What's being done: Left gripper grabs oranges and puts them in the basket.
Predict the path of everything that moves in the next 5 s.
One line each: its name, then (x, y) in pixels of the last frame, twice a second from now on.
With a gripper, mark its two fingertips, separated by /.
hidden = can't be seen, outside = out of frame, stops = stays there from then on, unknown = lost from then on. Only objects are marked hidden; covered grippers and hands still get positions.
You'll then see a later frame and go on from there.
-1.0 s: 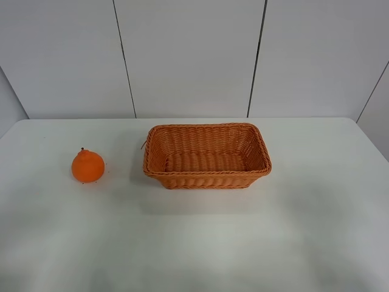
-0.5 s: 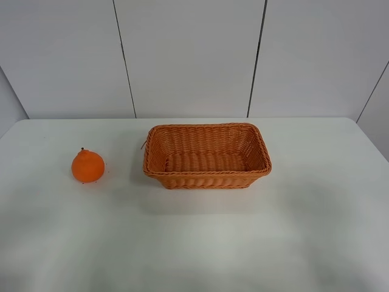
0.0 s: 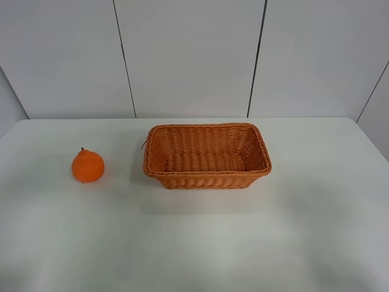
orange fruit: (88, 166) (88, 166) (88, 166) (88, 166) (88, 166) (88, 166) (90, 168) (82, 158) (73, 108) (124, 107) (182, 128)
black left gripper: outside outside (32, 109)/(67, 108) (52, 137)/(84, 134) (64, 150)/(93, 146) (70, 162)/(98, 160) (77, 161)/(96, 166) (73, 150)/(87, 157) (62, 101)/(77, 107) (115, 98)/(129, 107) (176, 118)/(186, 128)

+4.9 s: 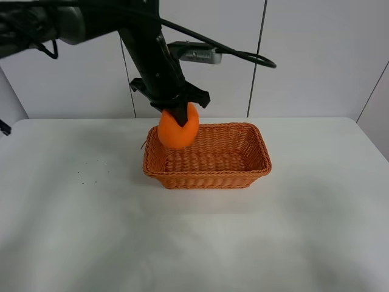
orange fruit: (178, 126) (198, 139) (198, 156) (197, 155) stops
black left gripper: (172, 116)/(182, 127) (192, 129)/(201, 139) (193, 146)/(202, 156) (183, 146)/(210, 156) (174, 104)/(204, 112) (134, 86)/(163, 90) (53, 82)/(84, 80) (46, 90)/(77, 88) (3, 106)/(28, 104) outside outside

